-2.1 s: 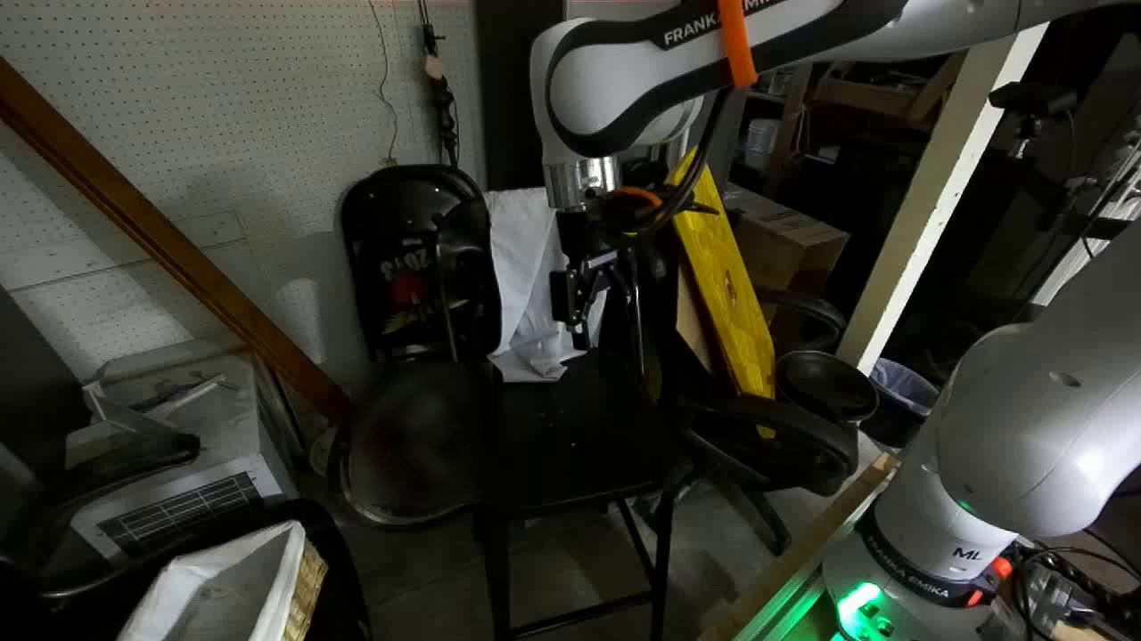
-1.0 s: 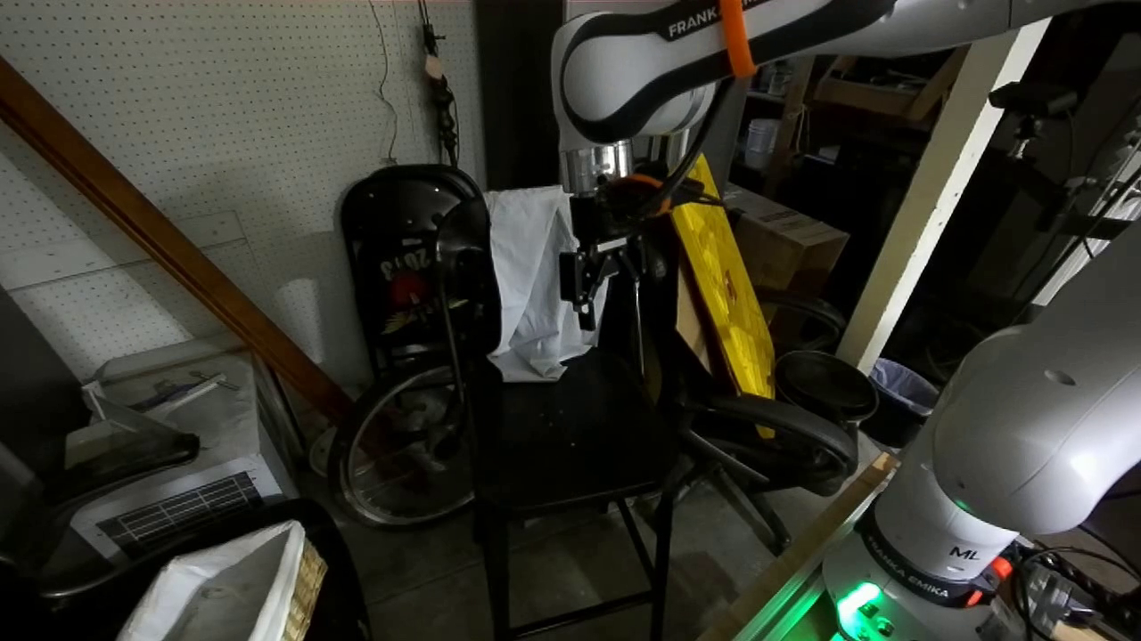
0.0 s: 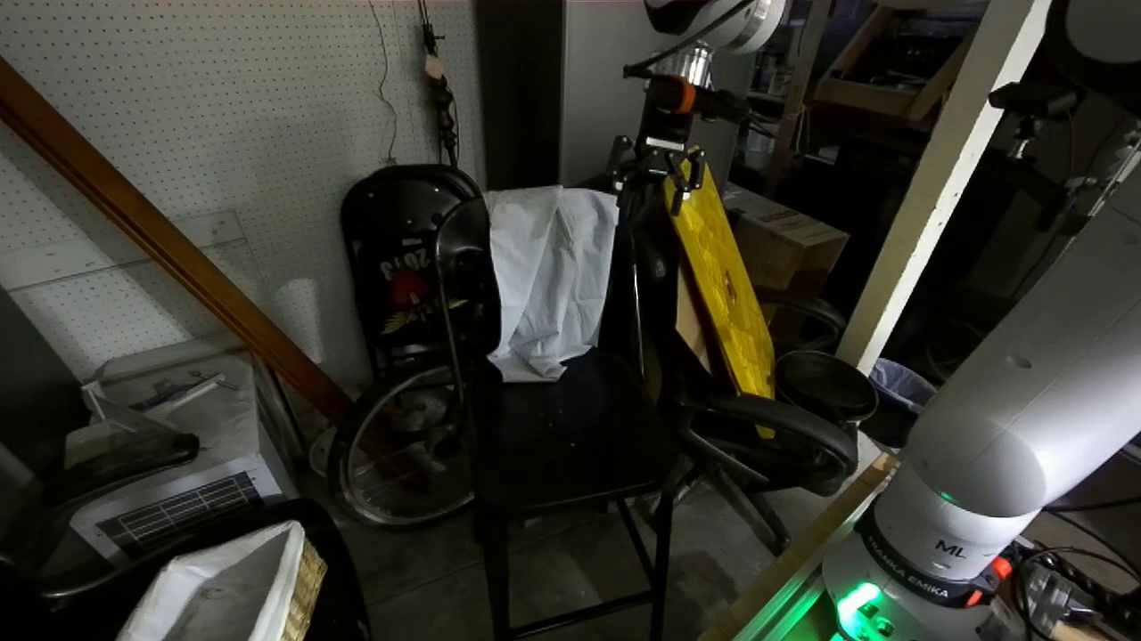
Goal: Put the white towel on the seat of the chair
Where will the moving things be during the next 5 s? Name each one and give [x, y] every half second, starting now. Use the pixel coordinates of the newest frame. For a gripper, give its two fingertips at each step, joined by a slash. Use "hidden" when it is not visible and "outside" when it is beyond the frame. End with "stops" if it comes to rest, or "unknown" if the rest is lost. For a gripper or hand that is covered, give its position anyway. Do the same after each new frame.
gripper: [674, 214]/[624, 208] [640, 201]/[592, 185] [632, 197]/[586, 179] [628, 200]/[587, 183] [613, 194]/[585, 176] [597, 194]/[578, 176] [582, 197]/[567, 179] [566, 199]/[553, 184] [557, 202]/[549, 194] [554, 200]/[549, 194] [550, 185]/[549, 184]

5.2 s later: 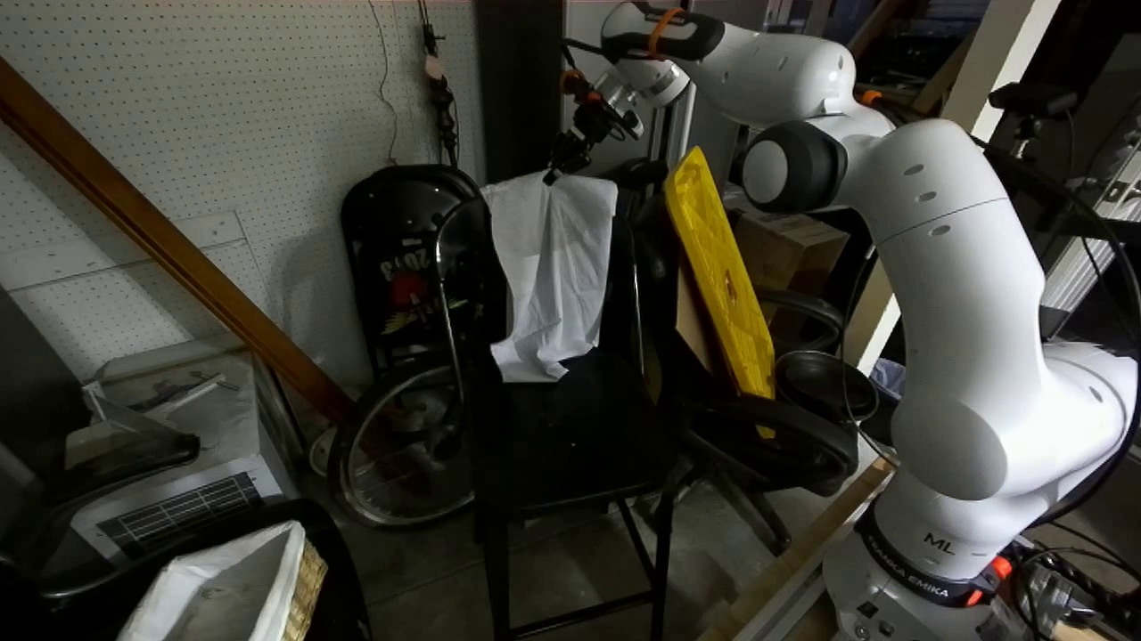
white towel: [551, 271] [553, 272] [562, 274] [569, 294] [569, 319] [567, 343] [565, 367] [567, 373] [558, 381] [553, 387] [552, 393]
gripper: [549, 184]/[548, 183] [549, 188]/[548, 187] [567, 189]/[564, 188] [572, 200]/[569, 199] [571, 222]/[568, 222] [553, 289]/[550, 290] [556, 300]/[554, 300] [557, 301]/[555, 302] [536, 322]/[534, 323] [521, 354]/[519, 354] [527, 369]/[525, 369]

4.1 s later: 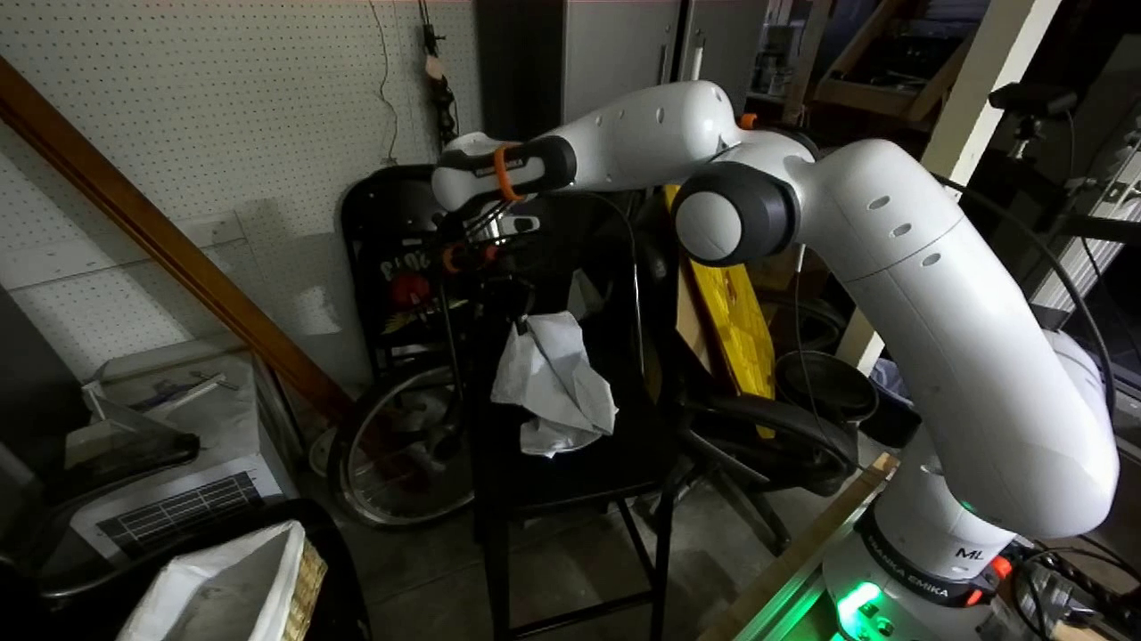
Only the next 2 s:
gripper: [526, 331]/[523, 331] [523, 360]/[521, 360] [531, 367]/[524, 367] [545, 336]/[517, 342] [593, 282]/[553, 306]

